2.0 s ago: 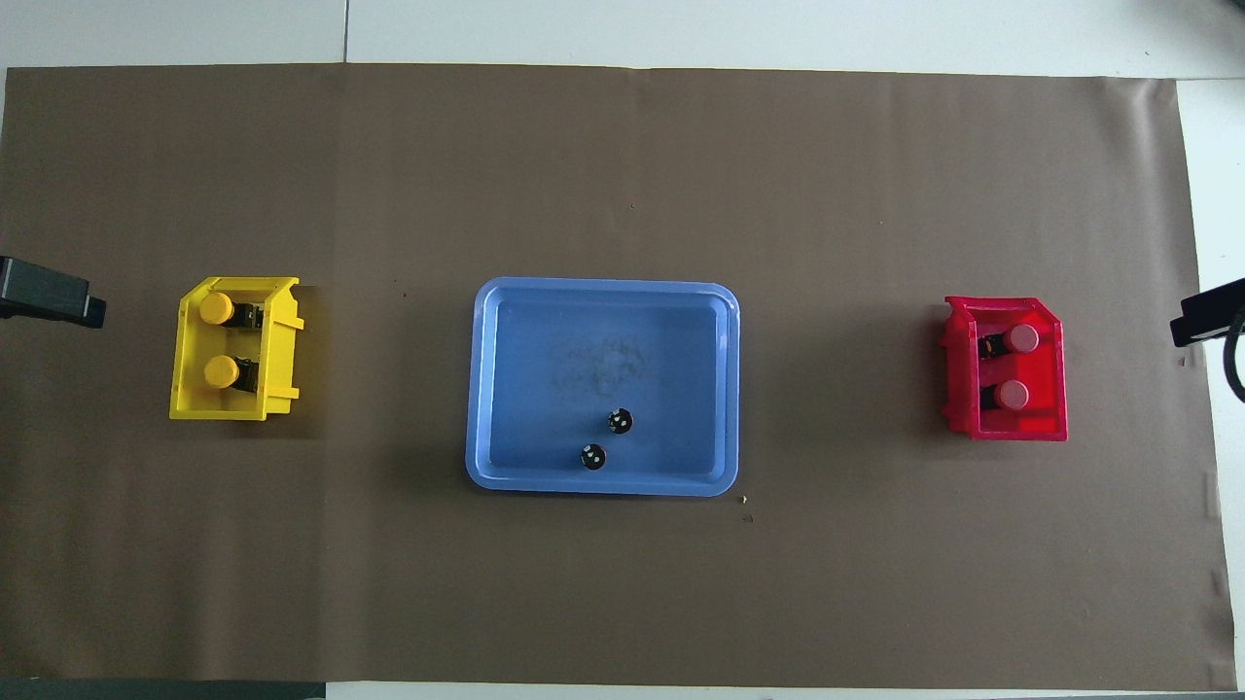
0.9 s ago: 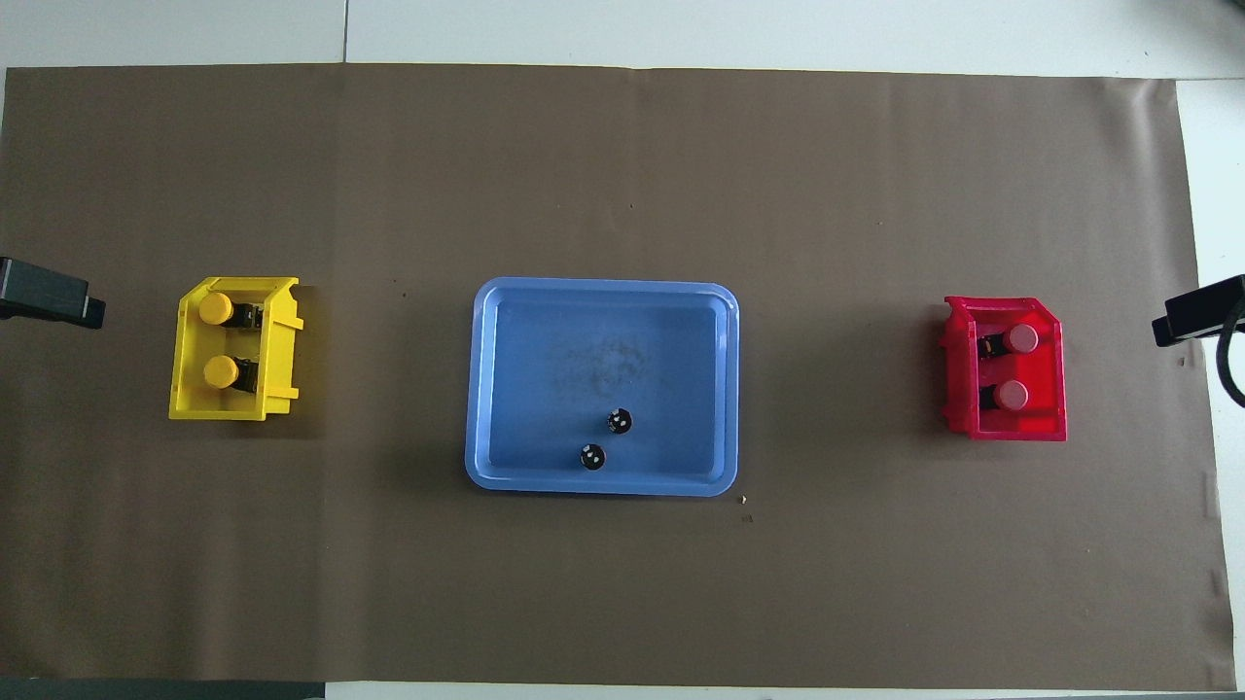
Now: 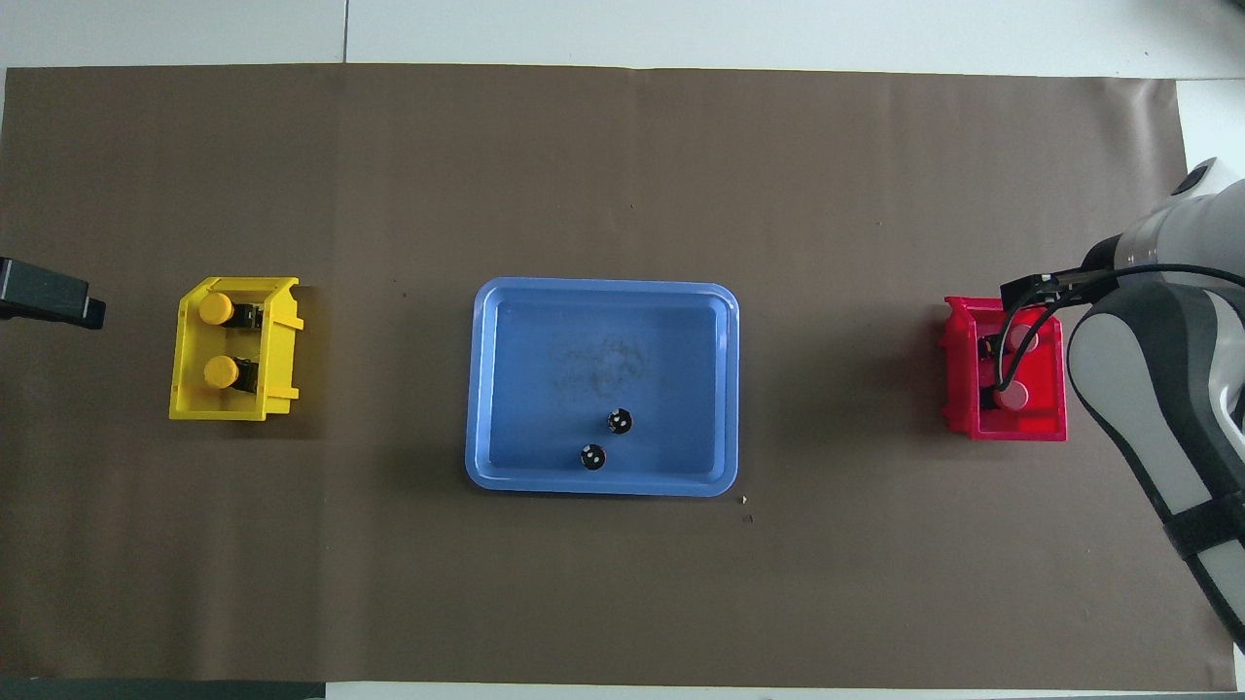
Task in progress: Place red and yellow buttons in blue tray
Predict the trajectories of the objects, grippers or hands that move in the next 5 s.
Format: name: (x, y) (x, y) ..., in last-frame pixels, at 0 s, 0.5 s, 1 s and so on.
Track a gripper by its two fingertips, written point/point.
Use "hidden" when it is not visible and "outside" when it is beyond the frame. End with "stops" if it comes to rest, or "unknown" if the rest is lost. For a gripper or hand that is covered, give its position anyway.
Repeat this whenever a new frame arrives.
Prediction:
red button: (1010, 340) (1010, 340) (1010, 340) (1010, 340) (1010, 340) (1010, 340) (1022, 321) (954, 284) hidden hidden hidden
robot's left gripper: (88, 313)/outside (88, 313)/outside (88, 313)/outside (92, 313)/outside (89, 313)/outside (89, 314)/outside (83, 315)/outside (74, 322)/outside (162, 326)/(91, 329) (220, 303)/(165, 306) (237, 305)/(186, 307)
robot's right gripper: (1077, 293)/(1007, 300) (1047, 313)/(990, 320) (1042, 327)/(987, 335) (1044, 333)/(991, 341) (1037, 336)/(988, 344) (1035, 339)/(1002, 345) (1053, 315)/(1020, 323) (985, 272)/(945, 284) (645, 342)/(608, 341) (629, 337)/(597, 334) (634, 346)/(601, 343)

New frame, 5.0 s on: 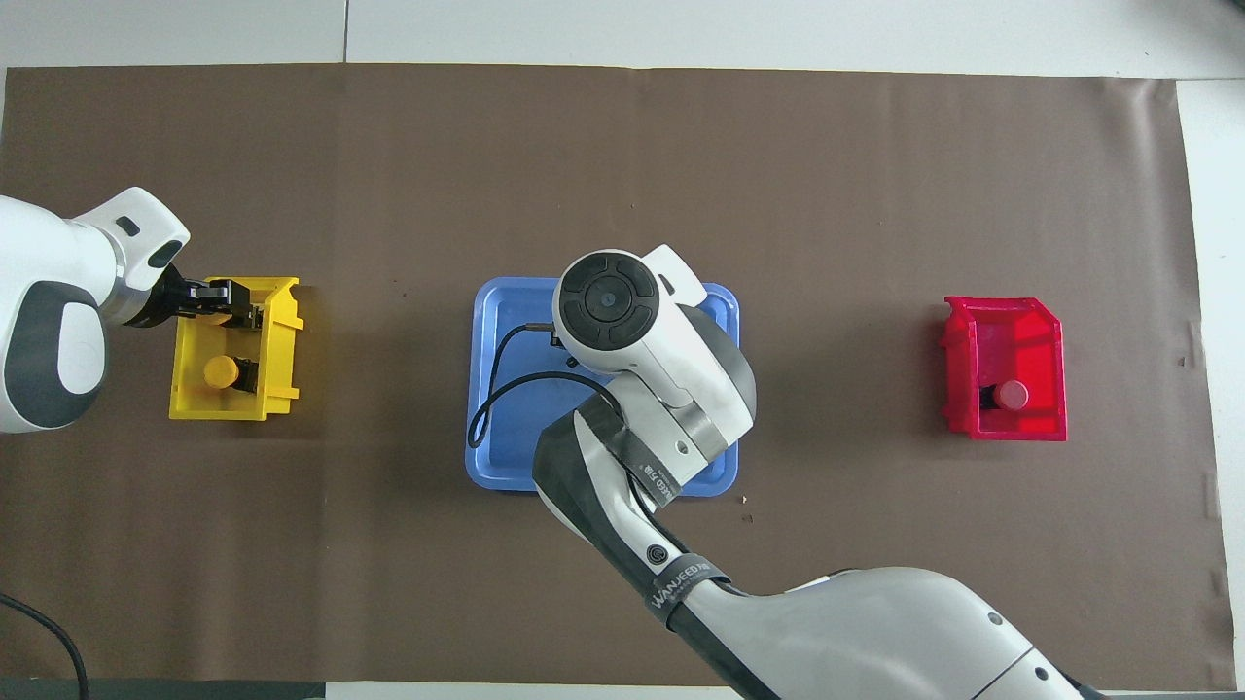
red button: (1006, 395) (1006, 395) (1006, 395) (1006, 395) (1006, 395) (1006, 395) (1006, 395) (1006, 379) (1006, 333) hidden hidden
yellow button: (230, 311) (230, 311) (222, 313) (320, 301) (497, 326) (562, 340) stops
robot's left gripper: (237, 305)/(186, 307) (238, 306)/(188, 309) (223, 308)/(190, 310) (291, 275)/(253, 278) (539, 332)/(506, 338) (568, 337)/(537, 344) (574, 330)/(510, 344) (359, 306)/(265, 312) (142, 306)/(54, 308) (207, 354)/(154, 355) (235, 370)/(184, 371)
robot's right gripper: (636, 346)/(601, 343) (755, 287)/(679, 280) (1056, 340)/(985, 344) (1041, 366)/(986, 368) (1052, 377)/(998, 380) (1045, 388)/(994, 391) (1037, 389)/(992, 392) (1024, 388)/(993, 391) (1059, 325)/(1020, 335) (761, 314)/(724, 315) (724, 323)/(691, 323)

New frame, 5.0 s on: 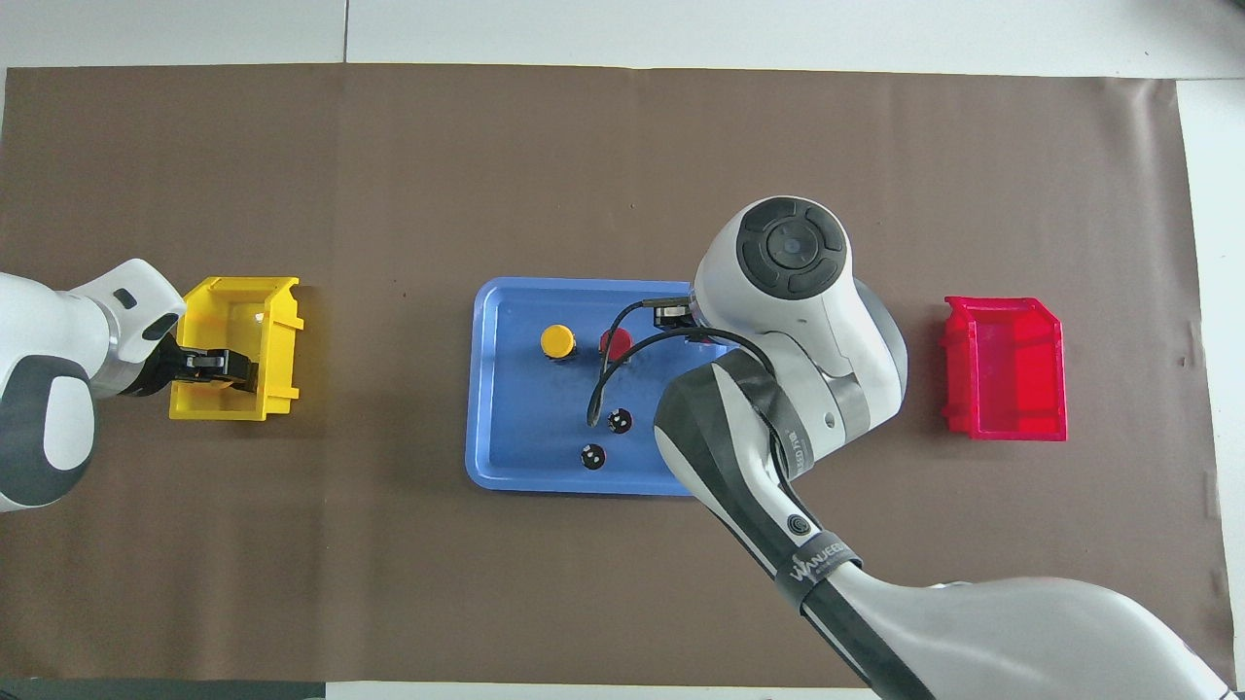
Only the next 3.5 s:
yellow button: (230, 373) (221, 358) (301, 336) (448, 345) (498, 343) stops
robot's left gripper: (236, 370)/(185, 371) (230, 369)/(199, 370) (239, 303)/(201, 305) (458, 341)/(424, 347) (510, 342)/(479, 348) (516, 338)/(470, 348) (452, 322)/(369, 328) (245, 300)/(144, 309)
robot's right gripper: (724, 323)/(691, 323) (720, 337)/(688, 338) (810, 290)/(730, 283) (1134, 301)/(1030, 292) (1235, 326)/(1126, 324) outside/(1155, 325) stops

